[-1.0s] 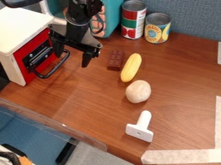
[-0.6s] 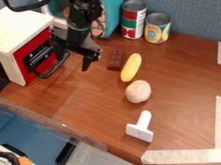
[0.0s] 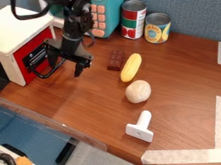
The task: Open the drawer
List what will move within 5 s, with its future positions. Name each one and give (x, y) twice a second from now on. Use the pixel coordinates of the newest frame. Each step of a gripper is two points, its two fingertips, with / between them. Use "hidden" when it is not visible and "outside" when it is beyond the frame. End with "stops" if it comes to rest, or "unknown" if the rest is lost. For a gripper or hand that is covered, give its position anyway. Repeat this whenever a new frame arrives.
wooden drawer with red front and black handle: (19, 50) (22, 51) (30, 53) (38, 56) (43, 57) (52, 61) (54, 62) (54, 63) (55, 64) stops
black robot gripper: (53, 66)/(76, 76) (56, 72)/(73, 79) (67, 77)/(74, 80) (75, 79)/(83, 83) (81, 79)/(89, 82) (93, 86)/(101, 88) (94, 86)/(102, 88) (90, 83)/(102, 85) (83, 80)/(102, 82) (75, 76)/(101, 79) (71, 74)/(101, 77)

